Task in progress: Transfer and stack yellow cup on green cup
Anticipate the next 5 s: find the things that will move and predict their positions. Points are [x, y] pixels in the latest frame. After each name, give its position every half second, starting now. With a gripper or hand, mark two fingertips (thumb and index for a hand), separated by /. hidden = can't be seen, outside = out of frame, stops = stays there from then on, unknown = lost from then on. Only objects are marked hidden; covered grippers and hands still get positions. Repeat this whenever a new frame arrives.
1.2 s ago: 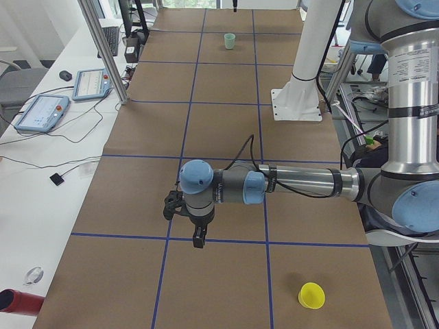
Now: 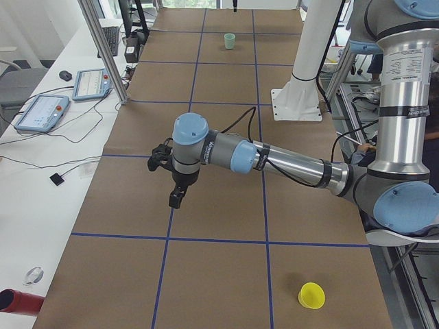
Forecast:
robot's left gripper: [178, 207]/[189, 186] [165, 186]/[179, 167] [155, 167]/[166, 148] [153, 171]/[154, 152] [172, 188]/[158, 175] [207, 214]/[181, 208] [250, 227]/[221, 232] [284, 228]/[258, 243] [293, 230]/[273, 247] [294, 254]/[275, 272] [298, 257]/[281, 275]

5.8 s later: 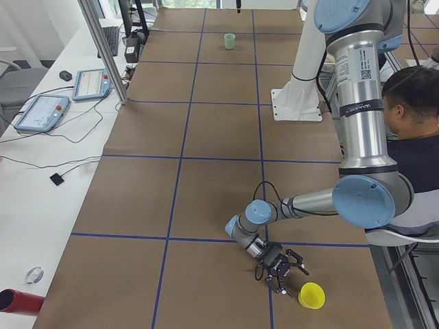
yellow cup: [311, 295] [313, 297] [315, 299] [316, 300] [318, 303] [324, 313] [330, 322] [333, 328] hidden hidden hidden
robot's left gripper: [308, 276]/[293, 296] [316, 280]/[304, 302] [322, 286]/[310, 309] [323, 289]/[311, 313] [323, 295]/[313, 316] [326, 301]/[317, 319] [349, 321]/outside outside outside outside outside

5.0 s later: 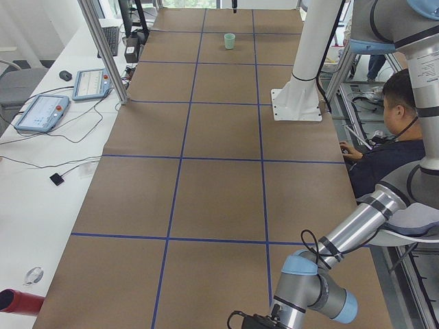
yellow cup: hidden hidden hidden [169, 195] [168, 147] [167, 98] [185, 79] [204, 60] [217, 47] [214, 53] [212, 58]
robot's left gripper: outside outside [154, 297]/[164, 272] [156, 208]/[175, 194] [159, 145]/[180, 139] [160, 103]/[178, 101] [181, 75]/[196, 73] [208, 55]/[221, 53] [213, 49]/[225, 46] [208, 55]/[220, 53] [207, 60]/[219, 59]
robot's right gripper: [235, 15]/[234, 10] [235, 15]/[234, 10] [235, 15]/[233, 10] [232, 14]/[229, 10] [230, 14]/[227, 9] [228, 13]/[225, 9] [220, 10]/[218, 7] [206, 5]/[206, 4] [194, 10]/[195, 11] [195, 13]/[197, 15] [203, 27]/[205, 27]

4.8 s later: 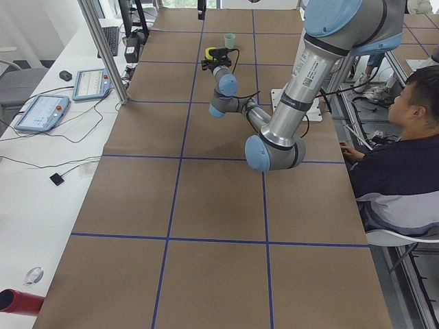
yellow cup: [212, 57] [214, 59] [215, 61] [217, 62] [217, 62] [217, 62] [216, 63] [211, 58] [198, 45] [195, 32] [196, 20]
robot's left gripper: [207, 59]/[219, 57] [209, 63]/[221, 62] [211, 65]/[223, 63] [211, 64]/[224, 63] [212, 64]/[224, 62] [212, 64]/[224, 62] [211, 65]/[225, 63] [209, 68]/[225, 65] [203, 69]/[218, 66] [191, 79]/[206, 75] [174, 111]/[188, 106]
robot's right gripper: [200, 21]/[202, 22] [207, 39]/[209, 37] [213, 51]/[213, 47] [216, 57]/[215, 53] [217, 61]/[216, 56] [217, 63]/[217, 61] [216, 63]/[216, 63] [212, 59]/[212, 59] [199, 45]/[199, 45] [192, 28]/[192, 28] [195, 18]/[195, 18]

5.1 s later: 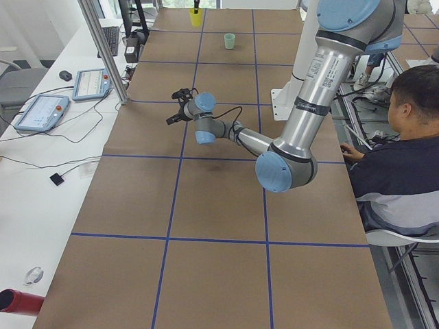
yellow cup: [196, 17] [206, 14] [212, 13] [216, 14] [220, 15] [228, 19] [229, 23] [229, 28] [230, 31] [230, 34] [230, 38]
person's hand: [344, 155]/[341, 146] [345, 155]/[341, 146] [345, 156]/[341, 146] [345, 157]/[341, 147] [344, 158]/[340, 147] outside outside outside outside outside [352, 159]/[348, 154]
robot's left gripper: [170, 121]/[185, 115] [155, 164]/[170, 155] [152, 206]/[168, 192] [178, 239]/[189, 218] [195, 249]/[202, 225] [197, 246]/[204, 223] [200, 245]/[207, 221] stops
robot's right gripper: [196, 16]/[196, 16] [207, 12]/[207, 12] [215, 12]/[215, 12] [218, 13]/[217, 13] [220, 14]/[220, 14] [227, 18]/[227, 17] [229, 27]/[229, 27] [230, 28]/[230, 28] [229, 29]/[229, 29] stops

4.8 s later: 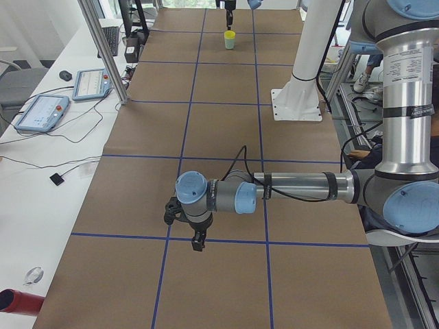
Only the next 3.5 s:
robot's right gripper: [229, 32]/[228, 29] [226, 26]/[224, 20] [223, 6]/outside [230, 2]/outside stops

